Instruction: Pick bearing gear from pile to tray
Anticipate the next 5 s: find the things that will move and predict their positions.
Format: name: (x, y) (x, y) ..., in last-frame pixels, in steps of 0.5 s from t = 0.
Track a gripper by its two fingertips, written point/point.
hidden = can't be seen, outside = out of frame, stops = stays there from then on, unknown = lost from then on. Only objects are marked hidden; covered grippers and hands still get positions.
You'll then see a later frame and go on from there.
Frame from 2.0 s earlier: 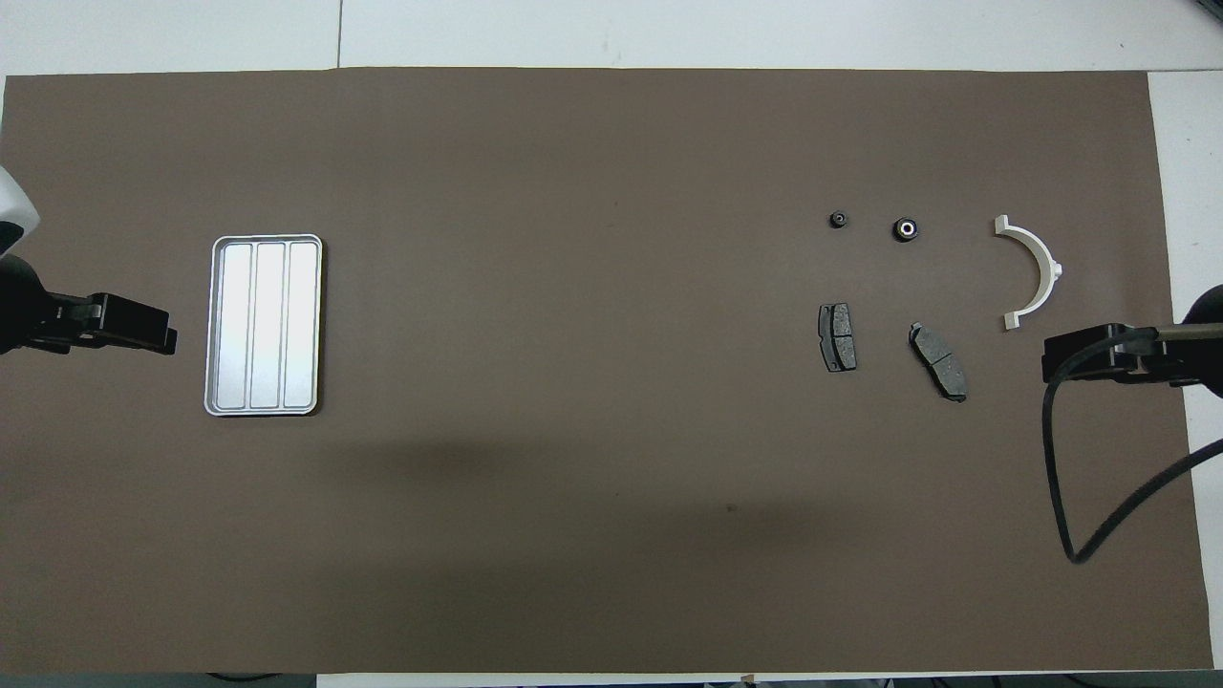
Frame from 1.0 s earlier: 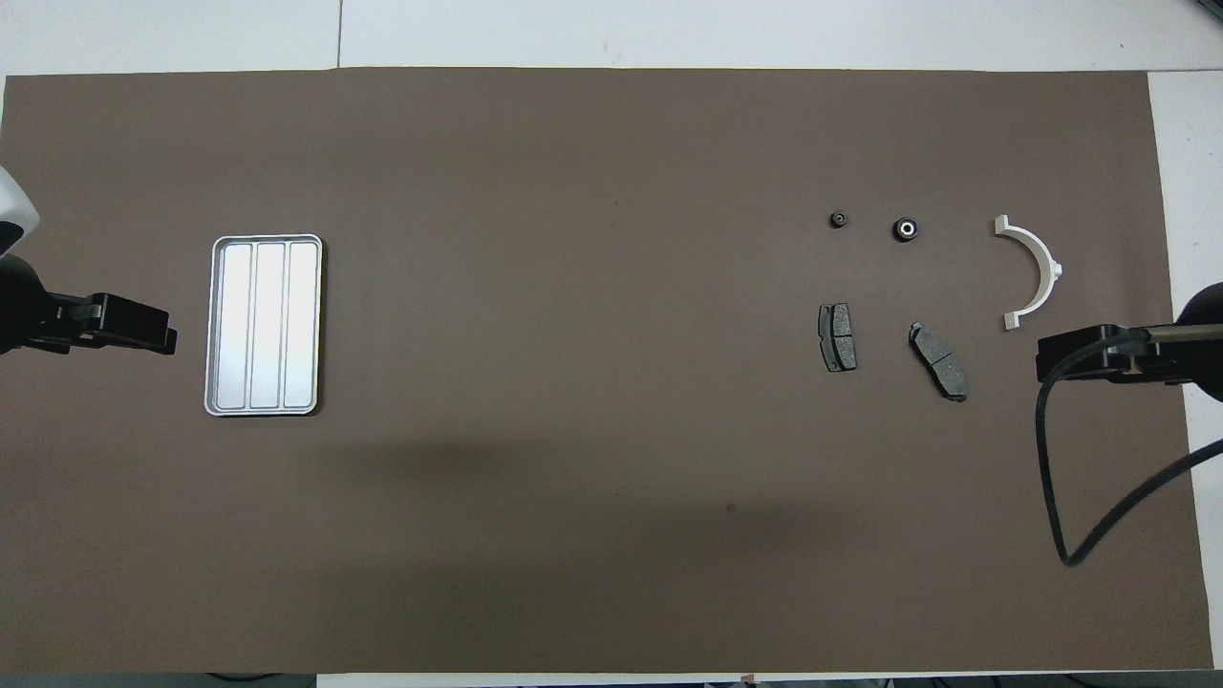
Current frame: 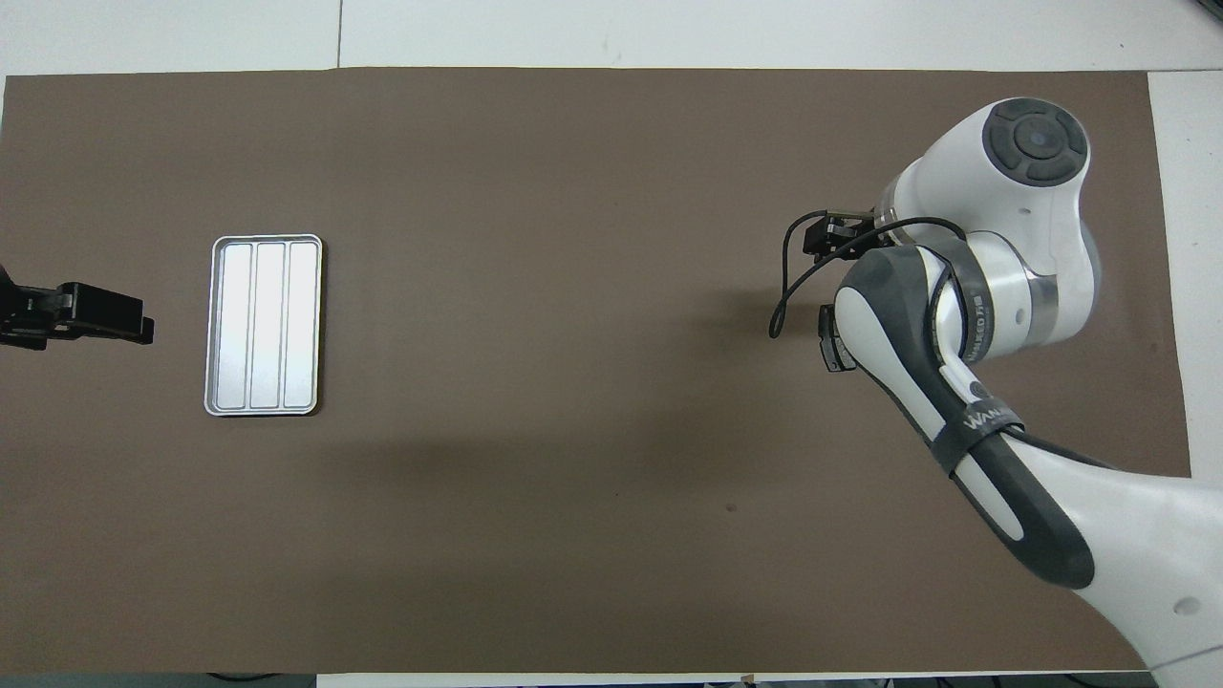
robot's left gripper: (140, 331)/(39, 337) (155, 331)/(57, 337) (163, 335)/(66, 345) (174, 357)/(78, 366) (175, 359)/(79, 367) (176, 359)/(81, 367) (183, 360)/(88, 369) (189, 368)/(95, 377) (199, 363)/(107, 374) stops
robot's right gripper: (894, 269)/(822, 257) (872, 249)/(807, 233) (878, 239)/(815, 224) (884, 238)/(827, 224) (876, 235)/(828, 222) (862, 229)/(835, 221) (857, 225)/(841, 221) (856, 229)/(838, 224) (670, 290)/(653, 279) (567, 339)/(554, 326) (562, 337)/(550, 325)

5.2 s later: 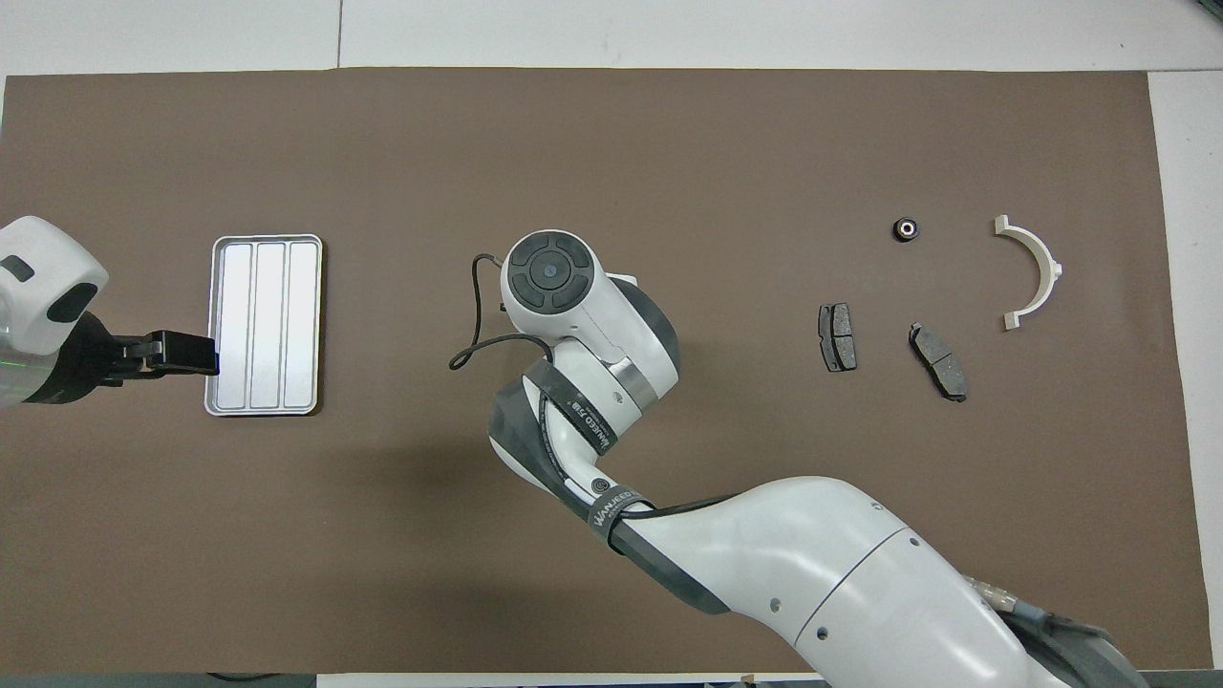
small black bearing gear: hidden hidden hidden (558, 334) hidden hidden hidden hidden hidden hidden (159, 294)
robot's left gripper: (207, 362)/(118, 373) (273, 350)/(183, 364) (349, 331)/(265, 351) (563, 331)/(493, 351) (590, 323)/(531, 342) (571, 319)/(513, 338) (580, 330)/(523, 347) (575, 331)/(530, 344) (561, 335)/(541, 340) (433, 284)/(415, 289) (163, 288)/(142, 289)
robot's right gripper: (561, 340)/(549, 328) (587, 353)/(556, 321) (779, 244)/(713, 206) (951, 211)/(879, 192) (952, 224)/(888, 205) (944, 237)/(881, 217) (937, 242)/(881, 220) (922, 239)/(889, 225) (921, 239)/(897, 229) (936, 239)/(911, 230) (816, 269)/(788, 253)

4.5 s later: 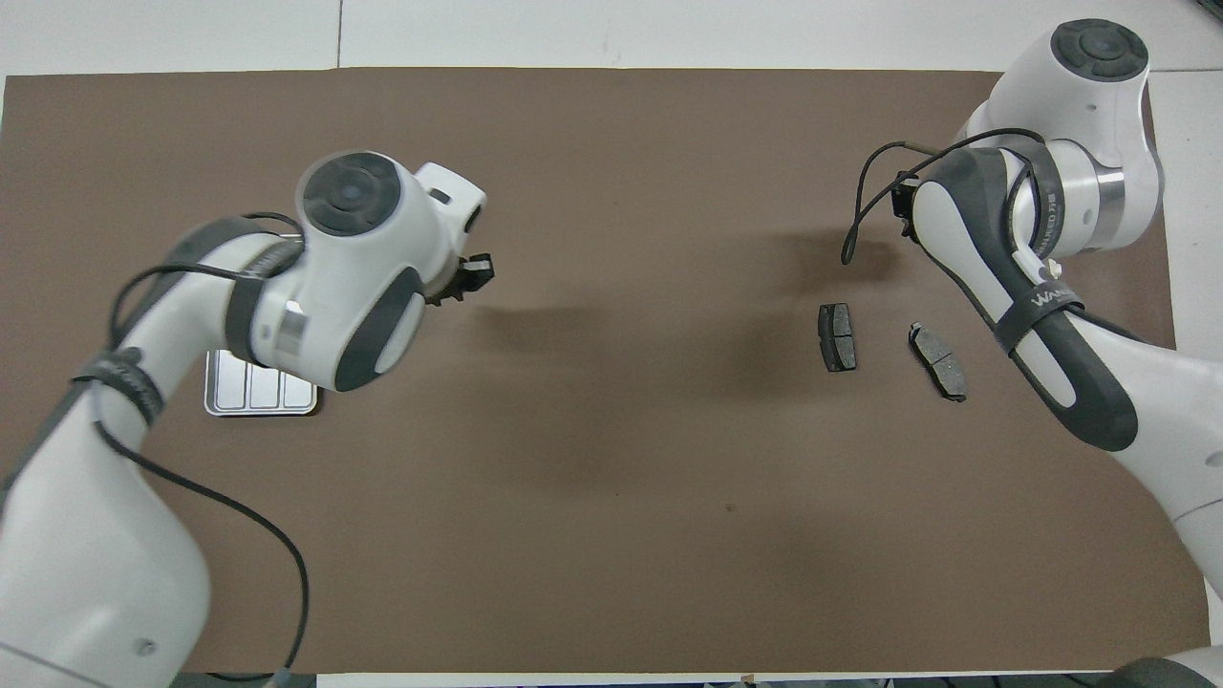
small black bearing gear: hidden (159, 294) (227, 345) (261, 359) (272, 364) (271, 367) (269, 367) hidden hidden (269, 367) hidden
robot's left gripper: (417, 280)/(399, 284) (159, 290)/(138, 291) (229, 352)/(212, 353) (261, 362)/(244, 362) (272, 368)/(256, 368) (277, 370)/(256, 370) (289, 333)/(216, 339) (476, 320)/(400, 338) (553, 328)/(486, 344) (557, 304)/(492, 321) (568, 309)/(505, 324)
robot's right gripper: (938, 239)/(912, 230) (800, 272)/(772, 255) (610, 325)/(590, 304) (560, 335)/(543, 316) (554, 325)/(538, 306) (569, 333)/(542, 301) (693, 265)/(642, 215) (840, 218)/(773, 184) (905, 206)/(832, 182) (970, 186)/(891, 180) (1058, 173)/(966, 184)

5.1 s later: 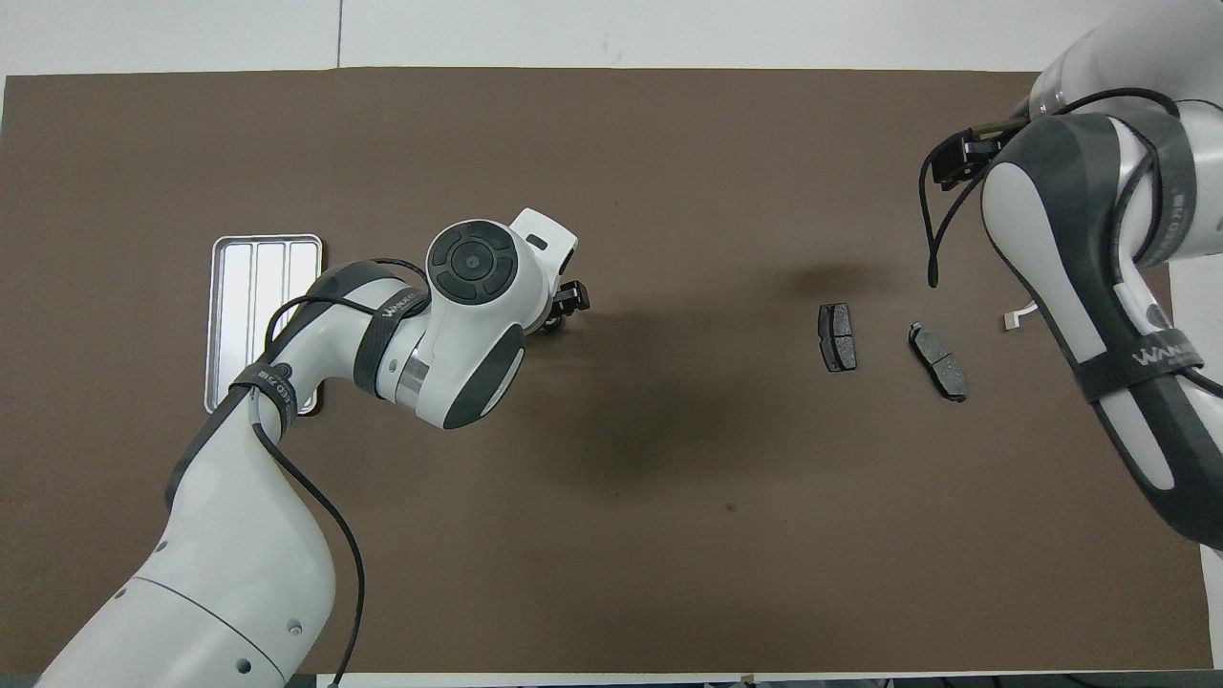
larger black bearing gear with silver centre: (550, 317) hidden hidden hidden hidden hidden (204, 258) (211, 274) (230, 281) (250, 287) (264, 303)
robot's left gripper: (576, 307)/(513, 323) (567, 300)/(510, 313) (562, 304)/(512, 315) (566, 309)/(515, 321) (556, 311)/(530, 316) (497, 286)/(472, 292) (211, 259)/(180, 261) (194, 275)/(167, 275) (241, 279)/(215, 279) (263, 290)/(238, 291) (273, 306)/(248, 306)
robot's right gripper: (1088, 193)/(989, 205) (1136, 302)/(1025, 310) (1122, 345)/(1011, 355) (1123, 347)/(1012, 354) (1132, 345)/(1021, 351) (1131, 346)/(1021, 351) (1130, 346)/(1021, 351) (1148, 344)/(1035, 349) stops

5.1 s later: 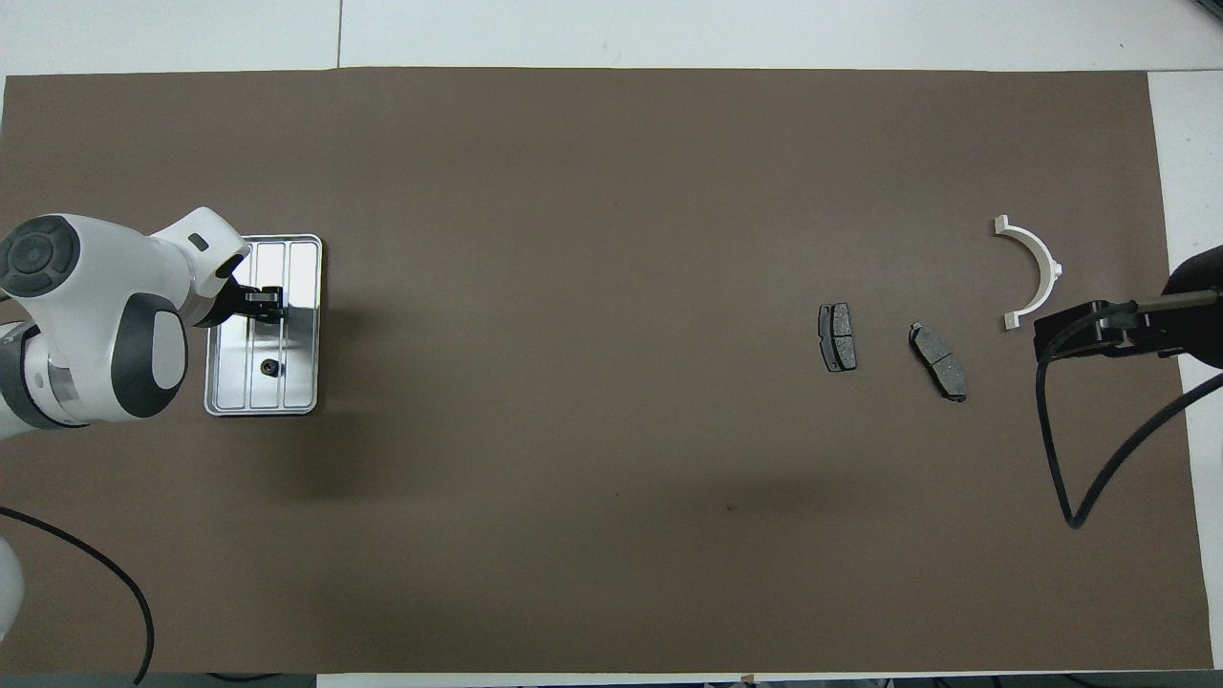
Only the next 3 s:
robot's left gripper: (276, 305)/(247, 306) (240, 286)/(166, 289) (81, 287)/outside (120, 343)/(14, 349) (139, 339)/(34, 342) (150, 340)/(47, 343) (163, 340)/(61, 342)

